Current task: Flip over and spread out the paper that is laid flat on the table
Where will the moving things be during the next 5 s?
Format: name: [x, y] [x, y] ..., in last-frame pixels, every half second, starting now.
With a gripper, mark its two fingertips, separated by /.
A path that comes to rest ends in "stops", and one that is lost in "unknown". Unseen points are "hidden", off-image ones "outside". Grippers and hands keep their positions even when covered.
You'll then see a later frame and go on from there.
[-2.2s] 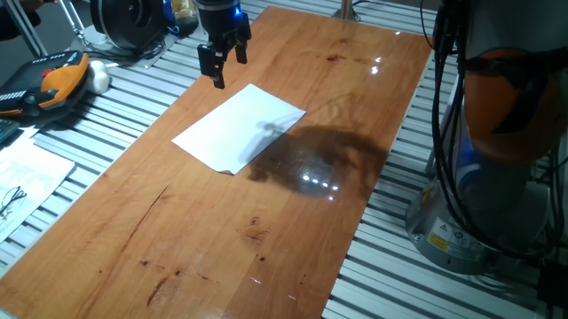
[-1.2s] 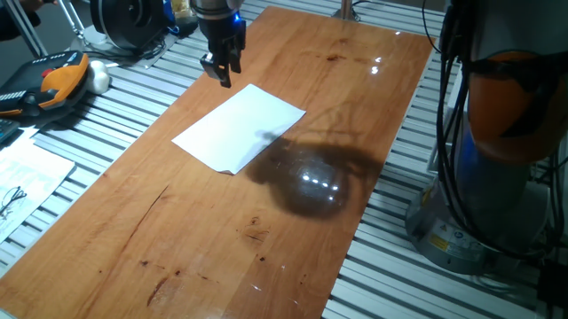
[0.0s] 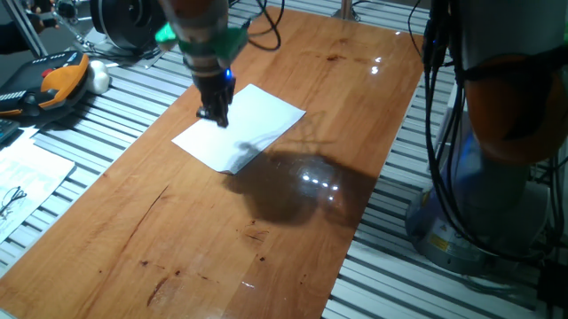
gripper: [222, 125]/[222, 125] [223, 142]/[223, 142] [224, 154]/[224, 154] [224, 155]/[224, 155] [222, 155]/[222, 155] [222, 155]/[222, 155] [222, 156]/[222, 156] [219, 156]/[219, 156] [221, 162]/[221, 162] [222, 166]/[224, 164] [220, 175]/[228, 161]

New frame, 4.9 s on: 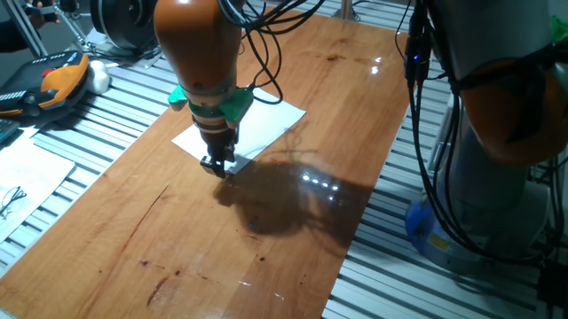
white paper sheet: [239, 128] [239, 128] [239, 128] [239, 128] [239, 128] [240, 128] [240, 125] [241, 119] [242, 116] stops
gripper: [220, 173]/[228, 161] [224, 176]/[230, 167] [226, 175]/[231, 166] [227, 175]/[232, 167] [230, 172]/[230, 172] [229, 171]/[229, 171] [226, 158]/[226, 158] [218, 138]/[218, 138] [218, 119]/[218, 119] [223, 107]/[223, 107] [225, 107]/[225, 107]

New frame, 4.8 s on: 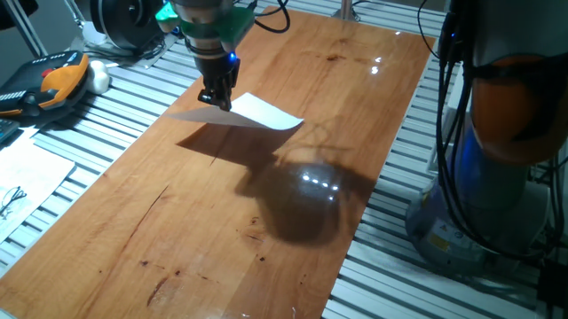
white paper sheet: [242, 113] [243, 114] [244, 115] [245, 117] [246, 118] [234, 106] [222, 94] [221, 95] [220, 96] [217, 96] [226, 92]
gripper: [225, 107]/[225, 107] [225, 107]/[225, 107] [225, 107]/[225, 107] [225, 107]/[225, 107] [223, 96]/[223, 96] [218, 75]/[218, 75] [215, 51]/[215, 51] [217, 41]/[217, 41] [219, 38]/[219, 38] [219, 39]/[219, 39] [226, 22]/[226, 22]

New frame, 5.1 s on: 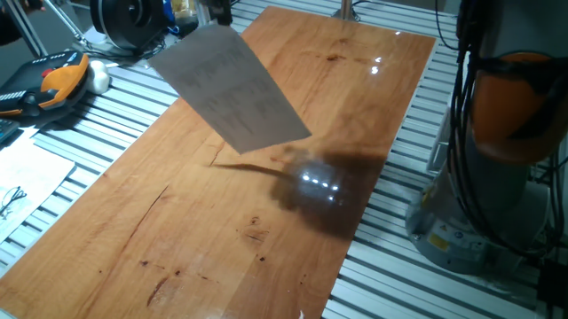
white paper sheet: [228, 90] [223, 95] [217, 100] [220, 108] [222, 116] [216, 117] [211, 111] [213, 109] [221, 109] [232, 109] [240, 107]
gripper: [226, 19]/[226, 19] [222, 21]/[222, 21] [221, 37]/[221, 37] [225, 42]/[225, 42] [231, 56]/[231, 56] [220, 60]/[220, 60] [211, 41]/[211, 41] [212, 41]/[212, 41] [220, 44]/[220, 44] [232, 41]/[232, 41] [244, 41]/[244, 41]

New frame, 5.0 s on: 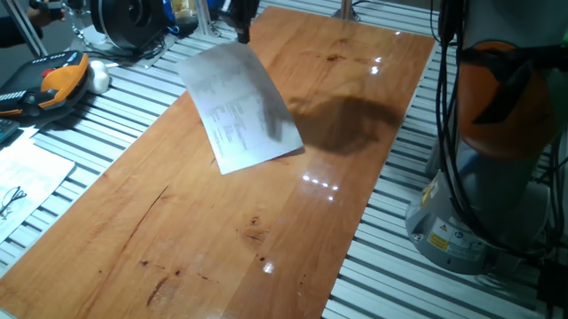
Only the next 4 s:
white paper sheet: [240, 107] [223, 197] [203, 244] stops
gripper: [244, 41]/[244, 41] [251, 47]/[254, 45] [246, 44]/[249, 41] [239, 29]/[239, 29] [237, 26]/[237, 26] [231, 32]/[231, 32] [244, 34]/[244, 34] [250, 38]/[250, 38] [252, 46]/[252, 46]

